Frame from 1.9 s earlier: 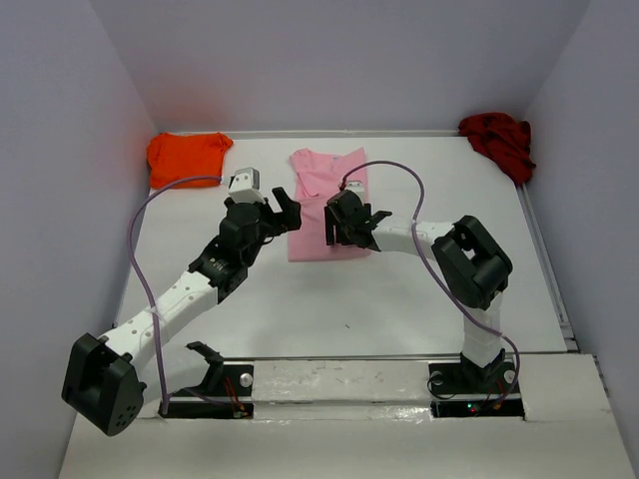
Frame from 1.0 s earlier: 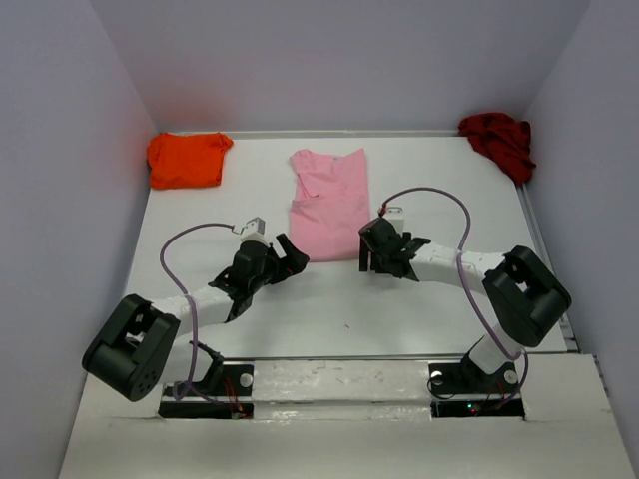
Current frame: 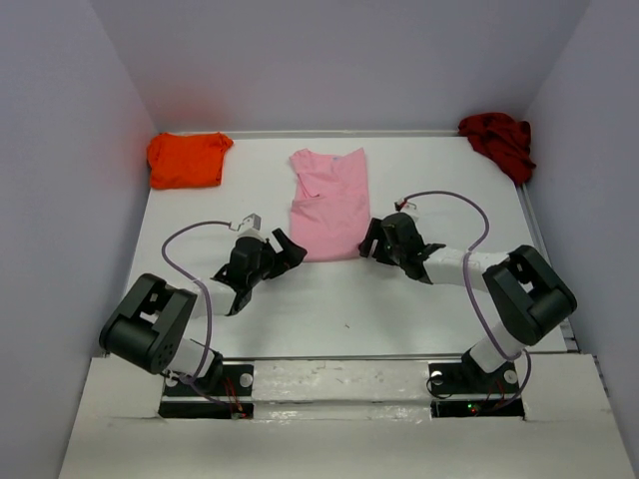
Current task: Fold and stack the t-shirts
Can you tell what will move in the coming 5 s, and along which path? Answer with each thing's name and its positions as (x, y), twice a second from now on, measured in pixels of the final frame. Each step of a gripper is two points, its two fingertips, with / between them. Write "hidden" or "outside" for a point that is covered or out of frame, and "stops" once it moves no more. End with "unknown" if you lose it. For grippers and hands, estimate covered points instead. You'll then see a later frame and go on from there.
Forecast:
pink t-shirt: (329, 206) (329, 204) (329, 204) (329, 204) (329, 205) (329, 206) (335, 211) (336, 222) (339, 215) (343, 206) (345, 215)
left gripper: (278, 230)/(306, 252) (282, 224)/(310, 245) (284, 222)/(312, 244) (284, 222)/(312, 244) (290, 235)/(307, 250) (296, 248)/(302, 255) (299, 256)/(300, 259) (295, 260)/(296, 263) (301, 242)/(302, 245) (308, 217)/(309, 220) (302, 233)/(303, 236)
right gripper: (373, 220)/(410, 236) (370, 216)/(405, 233) (372, 205)/(410, 220) (366, 214)/(402, 226) (364, 228)/(387, 236) (362, 243)/(371, 247) (364, 254)/(366, 256) (367, 262)/(369, 264) (369, 249)/(371, 250) (369, 231)/(371, 233) (376, 250)/(378, 252)

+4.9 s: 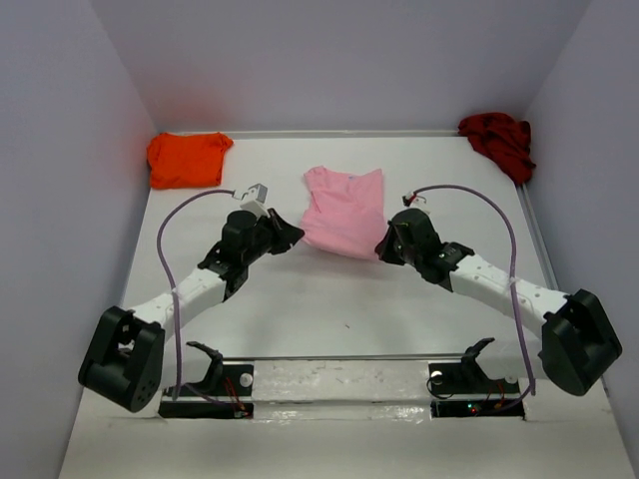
pink t-shirt: (345, 214) (343, 223) (341, 225) (338, 208) (337, 186) (339, 188) (342, 215) (338, 246) (328, 253) (317, 248) (315, 247)
left gripper: (303, 232)/(304, 235) (301, 240)/(301, 243) (304, 229)/(304, 232) (309, 197)/(310, 200) (300, 177)/(301, 180) (306, 198)/(307, 201) (313, 233)/(313, 236) (305, 259)/(305, 262) (286, 248)/(294, 253) (257, 218)/(284, 228) (248, 216)/(282, 227)
right gripper: (375, 249)/(377, 251) (377, 253)/(379, 255) (374, 243)/(376, 245) (362, 213)/(364, 215) (364, 186)/(366, 188) (371, 207)/(373, 209) (377, 242)/(379, 244) (378, 256)/(380, 258) (360, 229)/(373, 230) (329, 190)/(369, 190) (318, 181)/(362, 180)

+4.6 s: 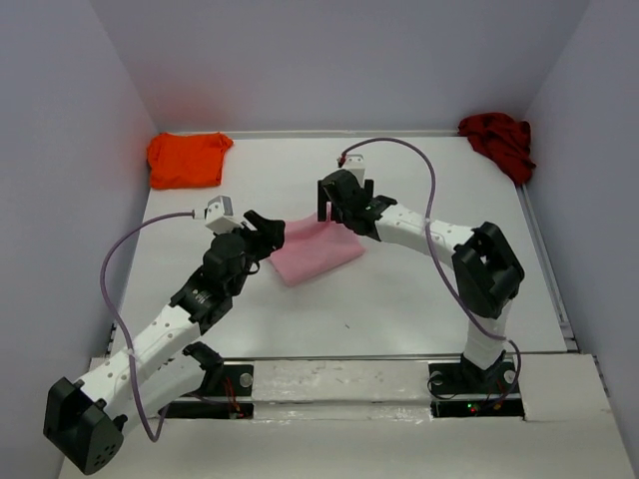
left gripper: (251, 212)/(283, 224) (247, 217)/(281, 227) (244, 222)/(280, 231) (242, 227)/(281, 235) (257, 223)/(287, 236) (256, 222)/(286, 234) (268, 215)/(293, 233) (279, 208)/(299, 230) (281, 195)/(304, 218) (282, 188)/(306, 212) (289, 192)/(311, 217)
right gripper: (323, 183)/(368, 182) (317, 181)/(361, 180) (311, 179)/(353, 177) (310, 180)/(352, 177) (309, 181)/(353, 178) (303, 202)/(342, 198) (307, 204)/(346, 201) (312, 205)/(352, 204) (317, 204)/(358, 204) (322, 196)/(365, 196) (327, 193)/(369, 193)

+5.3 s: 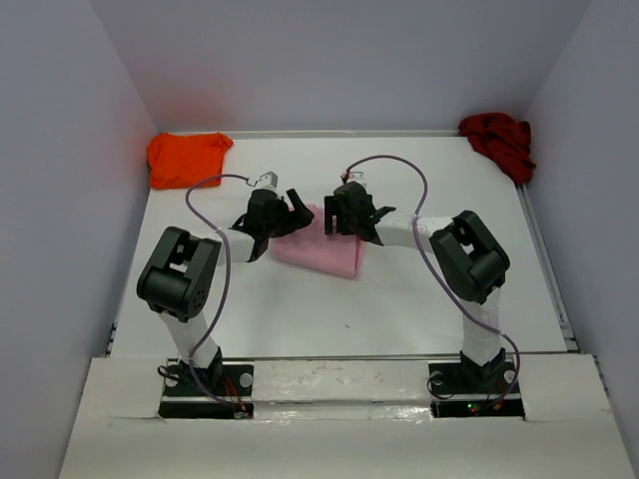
pink t-shirt: (318, 242) (319, 241) (320, 239) (321, 237) (340, 229) (348, 227) (350, 227) stops
left gripper: (291, 190)/(313, 215) (280, 190)/(306, 213) (269, 191)/(299, 211) (258, 192)/(292, 210) (271, 199)/(300, 222) (279, 200)/(306, 224) (276, 200)/(306, 223) (272, 202)/(306, 224) (269, 205)/(306, 226) (310, 218)/(303, 235) (312, 211)/(303, 232)
right gripper: (329, 198)/(369, 197) (324, 202)/(364, 202) (319, 207)/(358, 207) (314, 212)/(352, 213) (327, 203)/(367, 200) (319, 208)/(359, 195) (315, 216)/(344, 204) (318, 223)/(334, 216) (321, 231)/(324, 228) stops

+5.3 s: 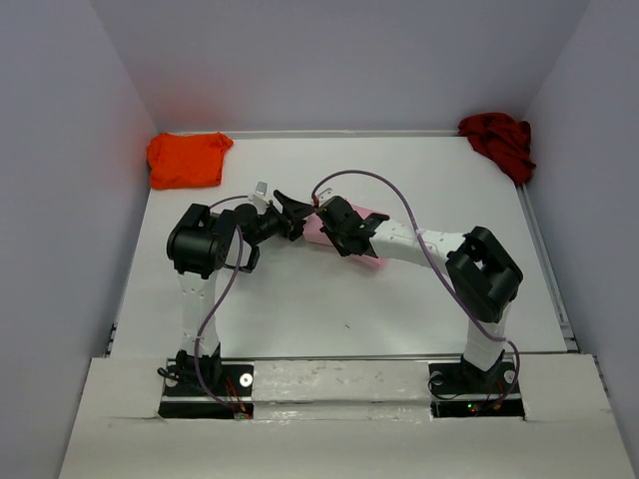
pink t-shirt: (351, 232) (351, 232) (351, 233) (350, 236) (343, 220) (320, 187) (286, 173) (258, 161) (231, 150) (209, 149) (205, 139)
left gripper: (316, 208)/(305, 229) (319, 213)/(307, 229) (320, 217)/(310, 229) (324, 229)/(322, 233) (320, 211)/(318, 215) (298, 180)/(296, 183) (265, 167)/(263, 170) (239, 151)/(237, 155) (213, 138)/(211, 141) (188, 139)/(186, 142) (191, 124)/(190, 127)
right gripper: (321, 229)/(324, 227) (321, 229)/(324, 227) (322, 230)/(325, 228) (322, 232)/(335, 224) (319, 244)/(362, 218) (310, 273)/(353, 244) (299, 295)/(339, 263) (294, 300)/(333, 268) (290, 305)/(329, 272) stops

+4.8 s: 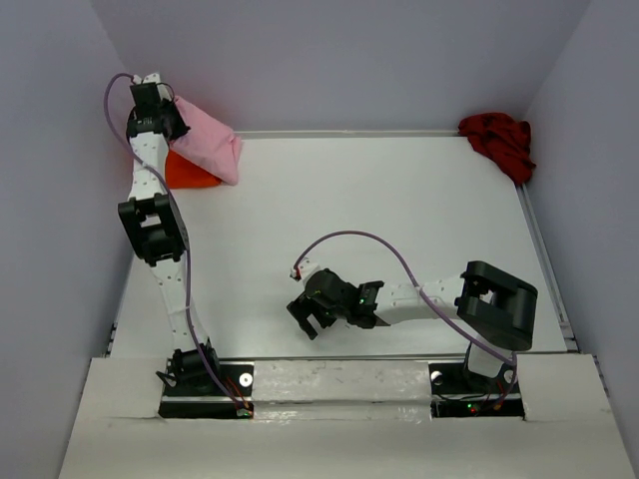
pink t-shirt: (206, 142) (204, 135) (196, 136) (195, 143) (196, 153) (193, 156) (192, 157) stops
left gripper: (190, 127)/(188, 130) (194, 119)/(193, 122) (181, 120)/(179, 123) (178, 129)/(176, 132) (178, 141)/(176, 144) (174, 147)/(172, 150) (182, 154)/(136, 166) (180, 134)/(130, 146) (201, 132)/(155, 145) (203, 142)/(158, 155) (205, 153)/(162, 165)

